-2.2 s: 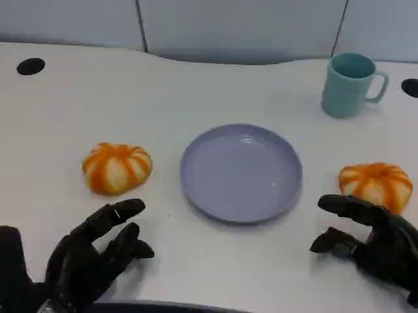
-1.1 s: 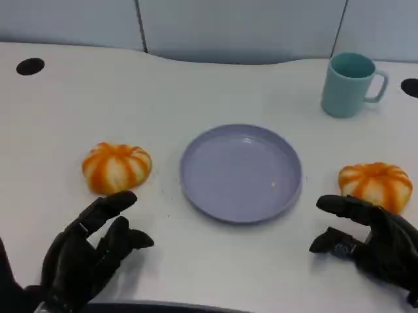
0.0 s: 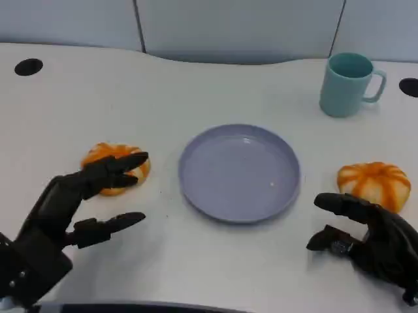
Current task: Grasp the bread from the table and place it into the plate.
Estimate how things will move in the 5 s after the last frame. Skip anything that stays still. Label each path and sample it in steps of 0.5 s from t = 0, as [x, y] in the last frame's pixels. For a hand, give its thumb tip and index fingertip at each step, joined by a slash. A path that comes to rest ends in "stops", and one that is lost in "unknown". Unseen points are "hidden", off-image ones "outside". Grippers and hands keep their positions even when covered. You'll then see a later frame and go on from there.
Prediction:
left robot hand: [144, 216]/[147, 155] [133, 200]/[145, 125] [126, 182]/[140, 105] [124, 178]/[134, 110] [123, 176]/[128, 122] [125, 183]/[128, 124] [123, 187]/[126, 128] [125, 201]/[128, 143] [127, 210]/[131, 153] [127, 210]/[132, 154] [126, 207]/[132, 156]

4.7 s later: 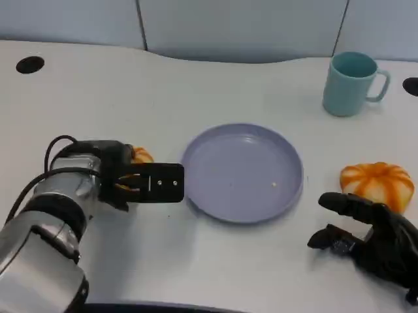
orange striped bread bun: [121, 170] [120, 176] [122, 179] [126, 171] [129, 156] [132, 140] [134, 124] [160, 118] [191, 114] [207, 123] [218, 135]
left robot hand: [127, 209]/[132, 153] [125, 205]/[132, 159] [125, 201]/[133, 161] [127, 195]/[135, 153] [128, 182]/[137, 139] [130, 167]/[139, 125] [132, 152]/[141, 111] [156, 146]/[167, 106] [185, 142]/[199, 104] [199, 150]/[215, 112] [209, 162]/[226, 123]
right robot hand: [309, 244]/[320, 200] [309, 246]/[320, 202] [310, 247]/[321, 203] [310, 248]/[321, 203] [309, 246]/[320, 202] [308, 245]/[319, 201] [308, 243]/[319, 199] [305, 242]/[316, 199] [302, 242]/[313, 198] stops

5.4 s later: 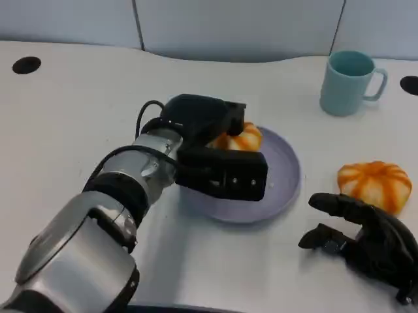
orange striped bread bun: [228, 145] [226, 156] [225, 166] [223, 176] stops
left robot hand: [216, 171]/[236, 132] [211, 180]/[237, 136] [207, 189]/[238, 141] [202, 198]/[240, 145] [207, 171]/[231, 120] [212, 144]/[222, 96] [194, 135]/[204, 88] [186, 144]/[176, 103] [180, 167]/[164, 124] [167, 207]/[151, 163] [159, 225]/[144, 180]

